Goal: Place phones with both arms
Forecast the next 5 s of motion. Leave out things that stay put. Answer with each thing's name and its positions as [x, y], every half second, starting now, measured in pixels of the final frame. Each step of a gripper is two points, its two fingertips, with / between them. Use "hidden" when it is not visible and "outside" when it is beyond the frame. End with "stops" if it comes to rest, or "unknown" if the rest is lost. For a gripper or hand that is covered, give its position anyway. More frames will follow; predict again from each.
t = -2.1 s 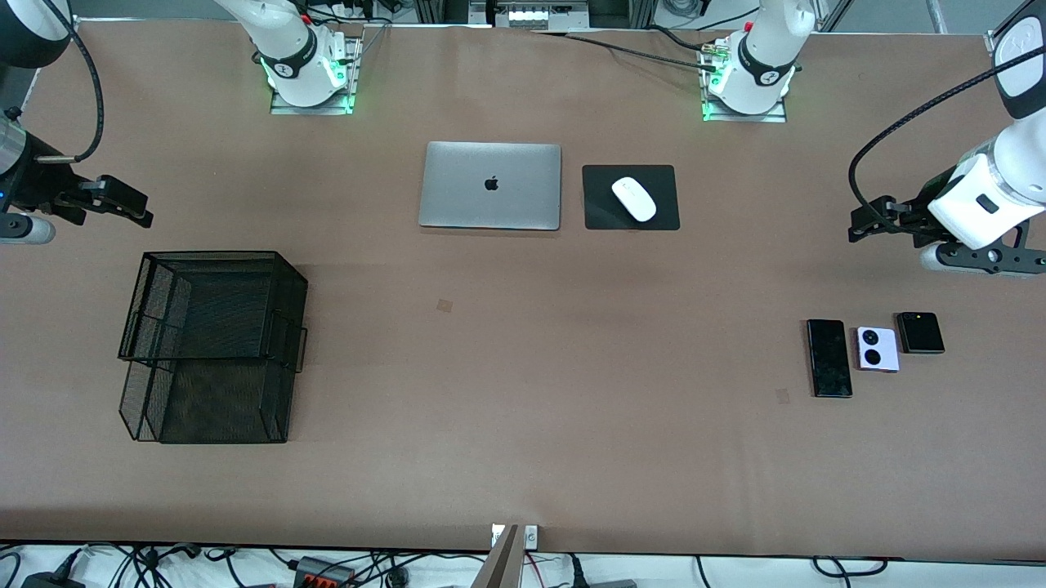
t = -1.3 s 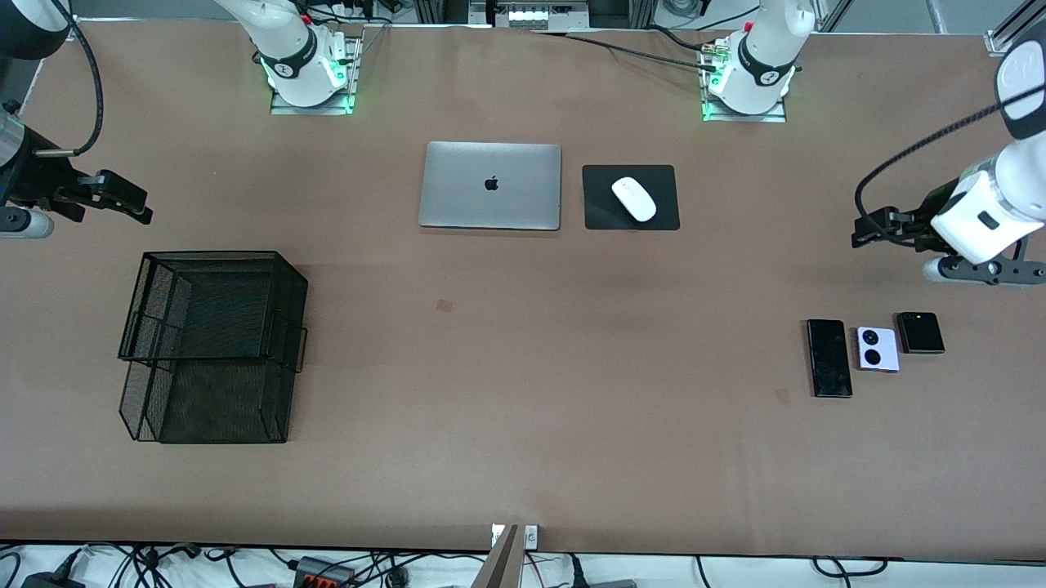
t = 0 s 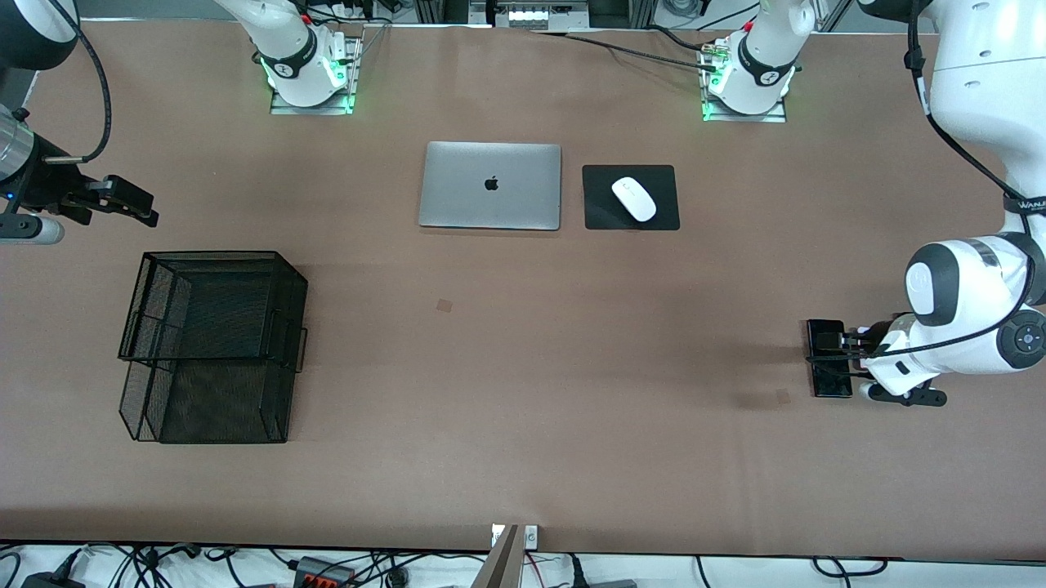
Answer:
long black smartphone: [829, 358] [829, 358] [829, 358] [829, 358] [782, 345] [671, 316] [568, 296] [519, 299] [481, 306] [478, 319] [477, 323]
robot's left gripper: [819, 344]/[863, 348] [819, 353]/[862, 359] [809, 355]/[850, 361] [809, 355]/[844, 360] [777, 344]/[809, 346] [639, 317]/[673, 310] [544, 310]/[577, 299] [480, 306]/[515, 303] [452, 300]/[487, 303] [460, 316]/[495, 318] [457, 325]/[500, 327]
robot's right gripper: [91, 220]/[152, 221] [94, 220]/[154, 222] [94, 220]/[154, 222] [94, 220]/[154, 222] [94, 220]/[154, 222] [95, 221]/[155, 223] [96, 225]/[156, 227] [98, 227]/[157, 229] [101, 231]/[159, 233] [107, 239]/[165, 241] [107, 240]/[165, 242]

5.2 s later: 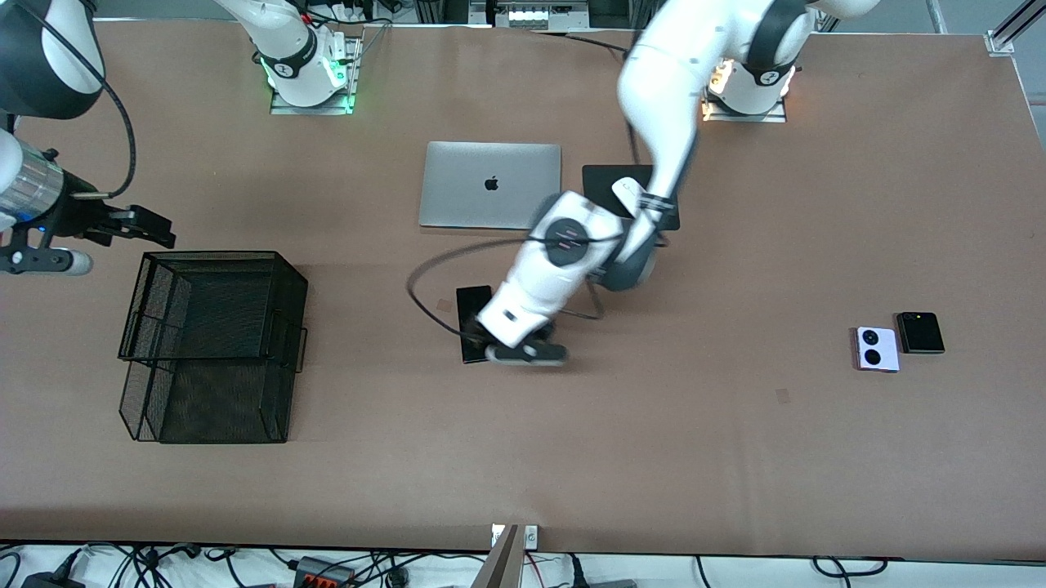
long black smartphone: [477, 323] [477, 323] [477, 323] [477, 323] [477, 323] [477, 323] [477, 323] [477, 323] [473, 325] [400, 328] [298, 305]
lilac flip phone: [878, 348] [878, 348] [878, 348] [878, 348] [878, 348] [878, 348] [878, 348] [878, 348] [878, 349] [840, 334] [681, 311]
robot's left gripper: [474, 340]/[518, 341] [622, 334]/[665, 332] [783, 329]/[824, 329] [844, 343]/[882, 348] [862, 347]/[905, 355] [866, 345]/[908, 353] [860, 348]/[901, 355] [855, 347]/[895, 354] [857, 348]/[891, 354] [819, 330]/[852, 336] [661, 311]/[696, 305]
robot's right gripper: [112, 241]/[169, 243] [216, 272]/[270, 264] [335, 308]/[383, 291] [419, 331]/[461, 311] [448, 338]/[489, 325] [454, 332]/[496, 322] [455, 330]/[497, 322] [456, 329]/[496, 322] [455, 328]/[489, 325] [372, 330]/[413, 335] [270, 314]/[312, 320]

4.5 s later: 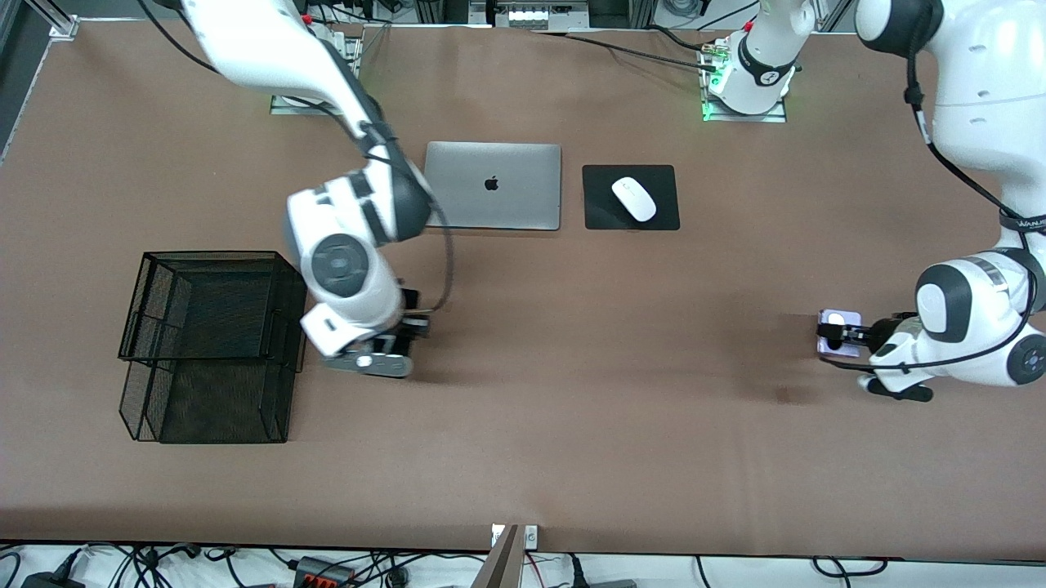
long black smartphone: [397, 328] [295, 304] [224, 291] [196, 296] [167, 300] [170, 307] [172, 310] [172, 310] hidden hidden [172, 310]
lilac flip phone: [838, 333] [676, 310] [558, 305] [519, 315] [479, 325] [487, 321] stops
robot's left gripper: [817, 329]/[850, 335] [656, 311]/[691, 305] [539, 312]/[575, 299] [469, 332]/[503, 319] [457, 325]/[493, 323] [467, 314]/[504, 320] [468, 312]/[503, 319] [468, 313]/[509, 321] [496, 338]/[539, 346] [605, 342]/[653, 349] [748, 335]/[793, 343]
robot's right gripper: [369, 329]/[409, 334] [267, 313]/[309, 319] [207, 286]/[248, 292] [161, 280]/[200, 285] [152, 299]/[189, 301] [146, 308]/[189, 310] [130, 313]/[180, 315] [166, 323]/[219, 321] [218, 328]/[269, 328] [288, 338]/[338, 331] [402, 340]/[447, 330]

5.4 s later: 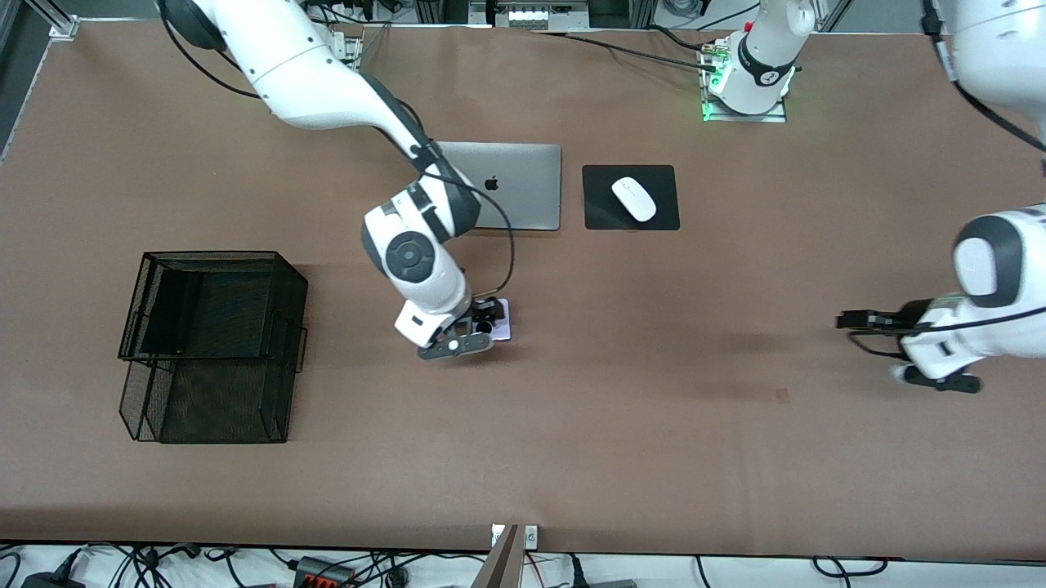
lilac flip phone: [490, 320] [490, 320] [490, 320] [490, 320] [490, 320] [488, 322] [443, 327] [352, 324] [276, 309] [230, 302] [233, 308]
small black flip phone: [920, 332] [920, 332] [920, 332] [920, 332] [920, 332] [920, 332] [920, 332] [919, 331] [917, 330] [901, 323] [820, 313]
robot's left gripper: [837, 323]/[882, 331] [883, 327]/[929, 337] [878, 331]/[921, 341] [891, 331]/[934, 340] [896, 330]/[938, 336] [907, 329]/[949, 334] [905, 329]/[946, 333] [899, 330]/[940, 335] [899, 332]/[933, 336] [883, 322]/[916, 328] [801, 313]/[836, 316]
robot's right gripper: [447, 331]/[490, 323] [465, 329]/[507, 320] [465, 332]/[507, 324] [468, 332]/[510, 326] [469, 332]/[510, 325] [472, 333]/[508, 327] [425, 346]/[465, 344] [310, 330]/[355, 333] [225, 318]/[268, 321] [210, 306]/[252, 310] [213, 313]/[254, 317]

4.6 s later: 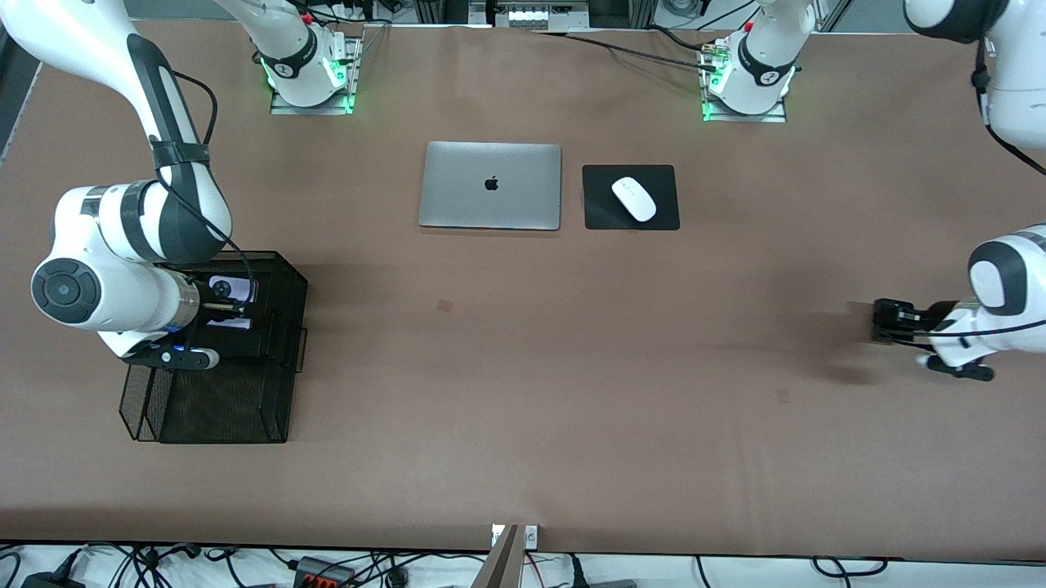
small black flip phone: [894, 320] [805, 312] [702, 297] [608, 313] [516, 328] [476, 333] [487, 324] [494, 319] stops
robot's left gripper: [873, 318]/[905, 324] [787, 312]/[822, 314] [684, 299]/[721, 298] [586, 305]/[621, 298] [496, 332]/[528, 324] [458, 339]/[487, 330] [466, 323]/[501, 324] [477, 315]/[511, 319] [481, 315]/[515, 319] [475, 314]/[517, 318] [501, 344]/[546, 344]
robot's right gripper: [210, 307]/[252, 311] [210, 313]/[255, 318] [179, 322]/[231, 327] [155, 326]/[211, 331] [153, 326]/[210, 331] [151, 318]/[208, 323] [134, 316]/[193, 318] [143, 313]/[200, 314] [145, 308]/[199, 310] [152, 309]/[207, 309] [203, 316]/[257, 312]

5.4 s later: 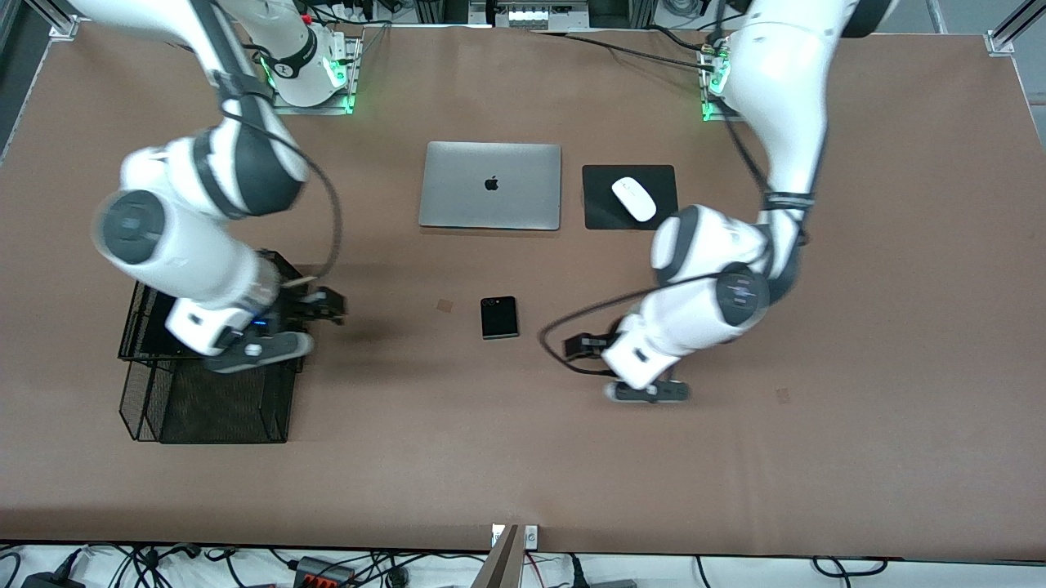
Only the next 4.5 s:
small black flip phone: [499, 317] [499, 317] [499, 317] [499, 317] [499, 317] [499, 317] [499, 317] [499, 317] [499, 317] [456, 337]
robot's left gripper: [568, 355]/[613, 356] [643, 342]/[689, 343] [721, 331]/[767, 328] [786, 320]/[838, 314] [859, 278]/[917, 268] [887, 263]/[946, 254] [882, 262]/[941, 253] stops
robot's right gripper: [284, 332]/[337, 321] [389, 355]/[436, 344] [453, 339]/[497, 327] [471, 329]/[513, 318] [478, 323]/[520, 313] [476, 323]/[517, 314] [476, 322]/[517, 313] [479, 319]/[520, 311] [483, 320]/[517, 313] [457, 337]/[494, 332]

